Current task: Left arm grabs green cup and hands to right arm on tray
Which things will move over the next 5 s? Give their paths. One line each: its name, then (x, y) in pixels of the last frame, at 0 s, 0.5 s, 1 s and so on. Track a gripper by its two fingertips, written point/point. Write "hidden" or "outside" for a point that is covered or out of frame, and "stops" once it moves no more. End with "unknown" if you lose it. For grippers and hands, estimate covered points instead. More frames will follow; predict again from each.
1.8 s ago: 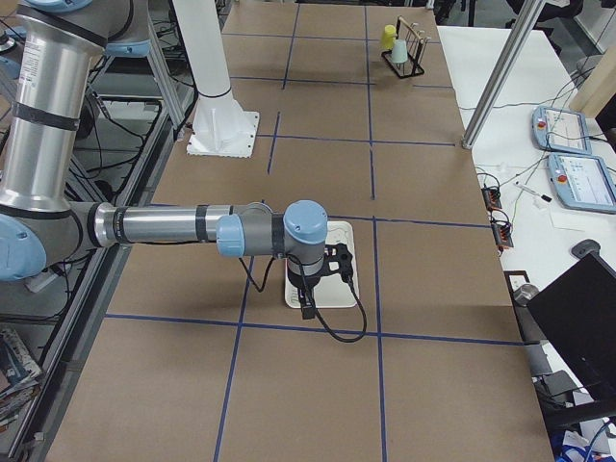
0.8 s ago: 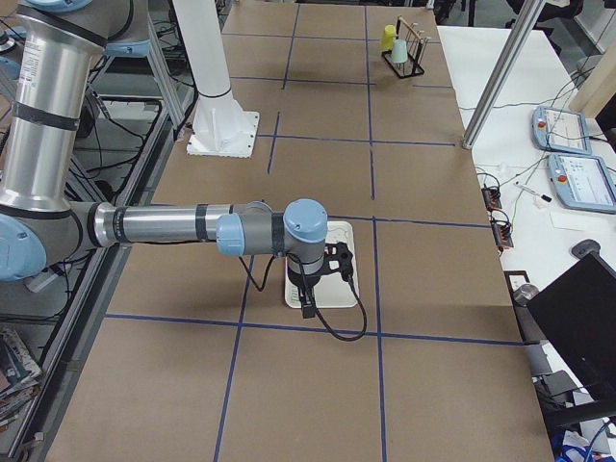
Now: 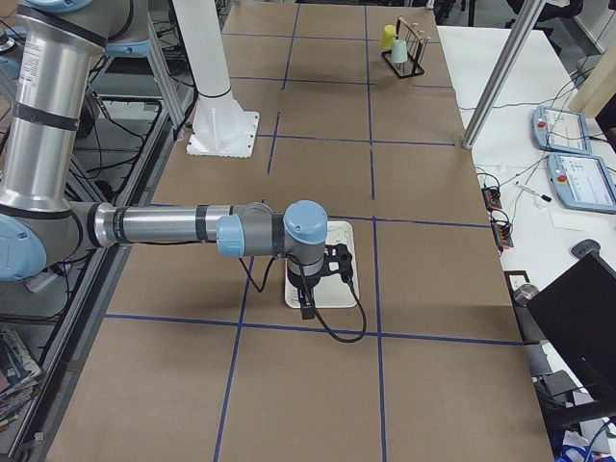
robot's left gripper: outside (385, 9)/(387, 16) (393, 26)/(395, 34) (394, 38)/(396, 47) (393, 42)/(395, 51) (395, 44)/(398, 53) stops

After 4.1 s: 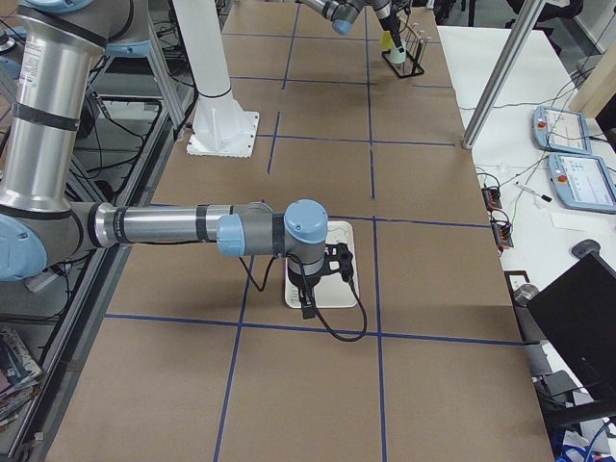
pale green cup: (398, 52) (398, 50) (399, 49) (397, 42) (393, 34) (387, 31) (373, 44) (359, 57) (345, 68) (331, 66) (324, 66)
robot's left gripper: (397, 47)/(399, 56) (397, 49)/(399, 56) (398, 46)/(399, 53) (400, 26)/(400, 34) (396, 7)/(397, 16) (387, 29)/(390, 35) (374, 52)/(378, 54) (360, 67)/(365, 65) (344, 70)/(350, 63) (332, 70)/(336, 59) (321, 72)/(324, 60)
robot's right gripper: (301, 282)/(307, 313) (301, 282)/(307, 313) (301, 282)/(307, 313) (301, 282)/(307, 313) (307, 278)/(313, 309) (324, 255)/(329, 286) (339, 213)/(345, 242) (346, 177)/(350, 206) (341, 132)/(342, 161) (326, 97)/(326, 125) (314, 78)/(312, 104)

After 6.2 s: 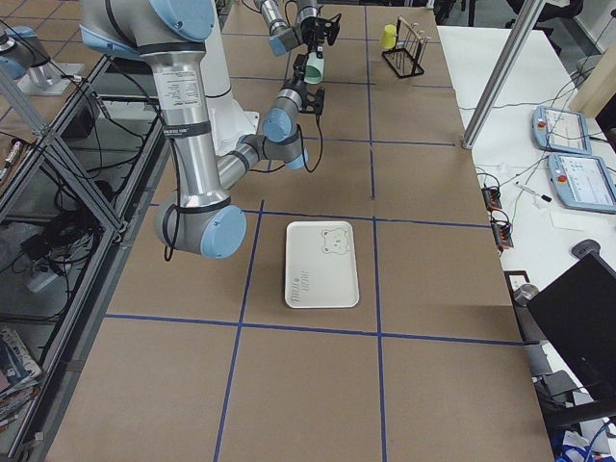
pale green cup: (314, 68) (311, 69) (310, 69) (309, 69) (309, 70) (310, 70) (310, 70) (319, 82) (330, 102) (341, 129) (351, 156)
robot's left gripper: (313, 74)/(318, 61) (309, 77)/(314, 65) (307, 78)/(312, 66) (307, 79)/(312, 66) (307, 79)/(312, 66) (307, 79)/(312, 66) (314, 79)/(322, 62) (344, 83)/(352, 69) (360, 85)/(368, 81) (369, 58)/(373, 63) (366, 24)/(363, 35)
robot's right gripper: (306, 59)/(304, 83) (307, 57)/(305, 81) (312, 55)/(310, 79) (312, 55)/(310, 77) (312, 61)/(312, 69) (311, 63)/(310, 67) (309, 64)/(309, 65) (314, 71)/(314, 72) (334, 98)/(334, 99) (350, 122)/(350, 123) (350, 147)/(350, 148)

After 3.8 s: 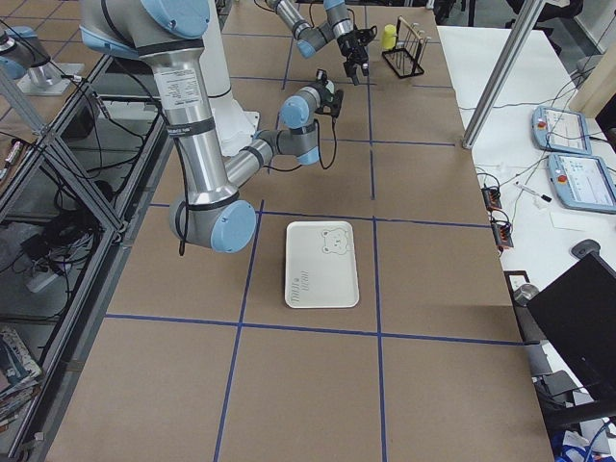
pale green cup: (325, 90) (336, 118) (347, 145) (348, 173) (338, 202) (328, 231) (324, 245) (322, 251) (321, 255) hidden hidden
robot's left gripper: (355, 87)/(364, 79) (367, 71)/(374, 72) (367, 39)/(367, 48) (361, 9)/(356, 19) outside/(341, 1) outside stops
robot's right gripper: (325, 84)/(325, 85) (345, 114)/(345, 115) (352, 135)/(352, 136) (347, 175)/(347, 176) (333, 213)/(333, 214) (324, 227)/(324, 228) (323, 238)/(323, 239) (321, 246)/(322, 248) (325, 227)/(327, 249) (328, 228)/(333, 252) (311, 254)/(318, 281)

